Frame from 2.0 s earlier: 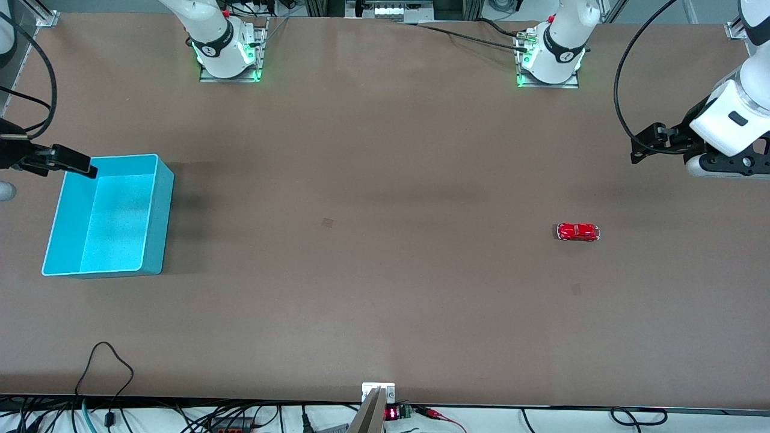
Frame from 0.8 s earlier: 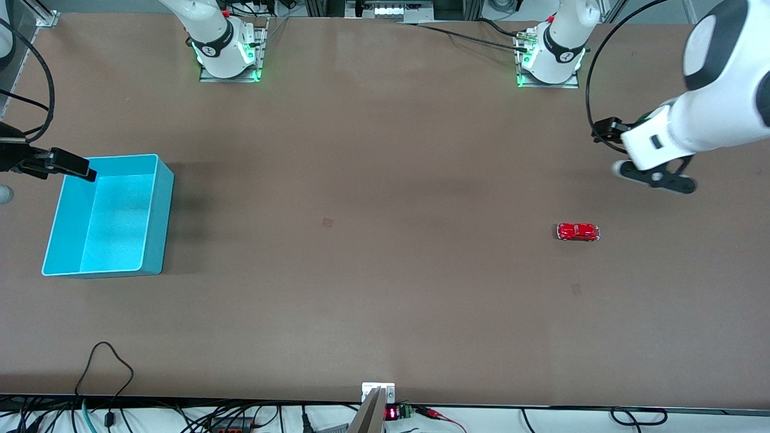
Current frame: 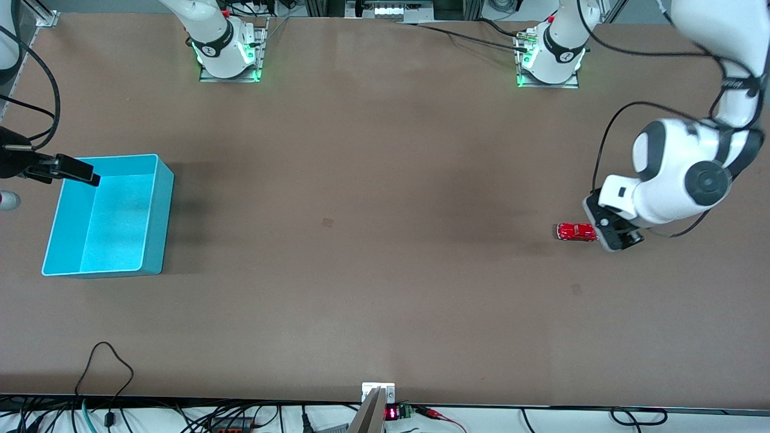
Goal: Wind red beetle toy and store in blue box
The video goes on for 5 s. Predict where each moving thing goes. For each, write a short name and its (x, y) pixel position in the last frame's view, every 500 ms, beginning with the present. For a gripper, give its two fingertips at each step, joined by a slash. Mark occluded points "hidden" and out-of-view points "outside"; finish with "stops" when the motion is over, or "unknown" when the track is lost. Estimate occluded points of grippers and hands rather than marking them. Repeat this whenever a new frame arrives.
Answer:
red beetle toy car: (577, 232) (577, 232) (577, 232) (579, 232) (589, 232) (616, 232) (601, 231) (585, 230) (510, 225) (424, 218) (373, 215)
robot's left gripper: (593, 205)/(610, 236) (587, 217)/(596, 248) (586, 219)/(592, 245) (582, 225)/(584, 238) (589, 225)/(591, 238) (624, 224)/(626, 237) (633, 224)/(635, 237) (640, 220)/(644, 249) (655, 208)/(660, 243) (663, 196)/(679, 231) (654, 189)/(681, 221)

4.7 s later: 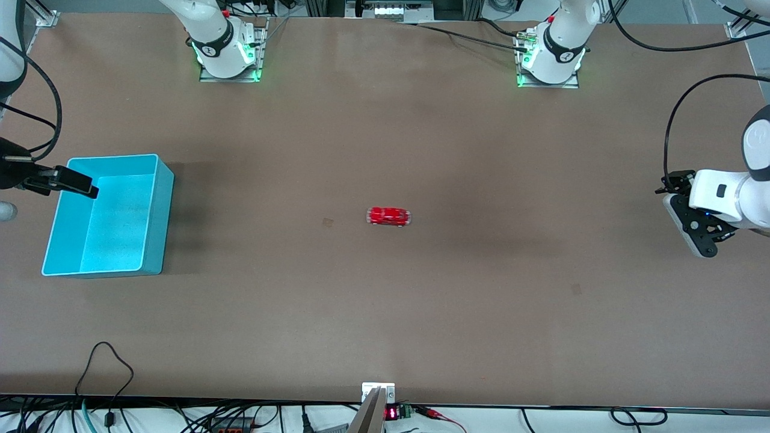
red beetle toy car: (389, 216) (359, 214) (355, 214) (355, 214) (355, 214) hidden hidden hidden hidden hidden hidden
robot's left gripper: (660, 191)/(681, 225) (646, 186)/(677, 216) (653, 178)/(700, 195) (655, 176)/(704, 181) (633, 163)/(680, 163) (627, 158)/(673, 159) (626, 157)/(672, 159) (627, 157)/(673, 159) (627, 157)/(673, 158) (629, 158)/(675, 158) (632, 160)/(679, 161)
robot's right gripper: (54, 190)/(95, 192) (54, 190)/(95, 193) (61, 186)/(102, 188) (128, 192)/(169, 185) (185, 204)/(222, 194) (263, 213)/(297, 197) (334, 220)/(361, 198) (344, 224)/(362, 197) (346, 225)/(360, 196) (350, 226)/(361, 197) (356, 223)/(366, 195)

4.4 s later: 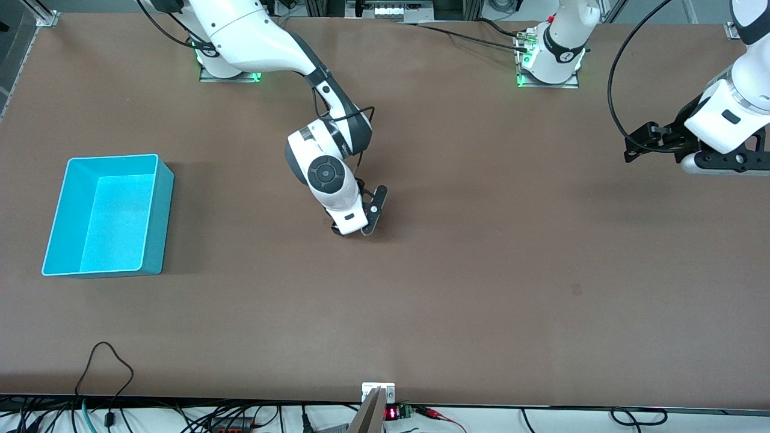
red beetle toy car: hidden hidden hidden hidden (201, 261) (156, 250) (123, 233) (121, 222) stops
robot's right gripper: (349, 226)/(361, 196) (356, 224)/(366, 195) (358, 219)/(362, 205) (344, 231)/(350, 216) (215, 262)/(230, 249) (145, 253)/(162, 249) (111, 232)/(126, 232) (118, 225)/(133, 225) (124, 219)/(137, 220) (111, 223)/(136, 225) (78, 230)/(113, 228)

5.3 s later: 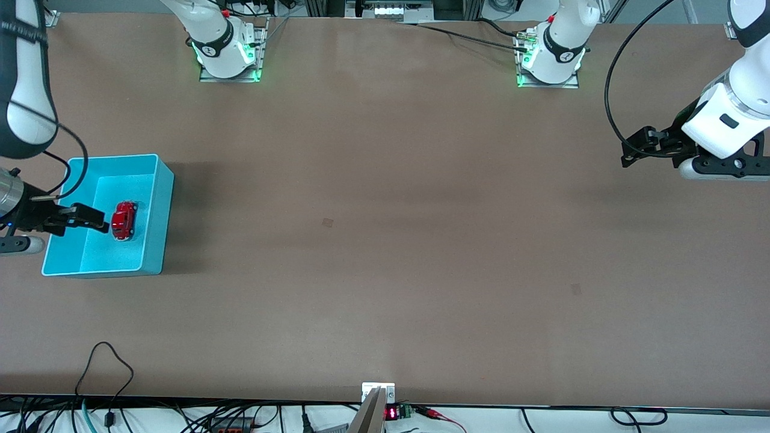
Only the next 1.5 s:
robot's right gripper: (69, 231)/(108, 228) (52, 189)/(93, 190) (37, 167)/(78, 170) (54, 168)/(95, 170)

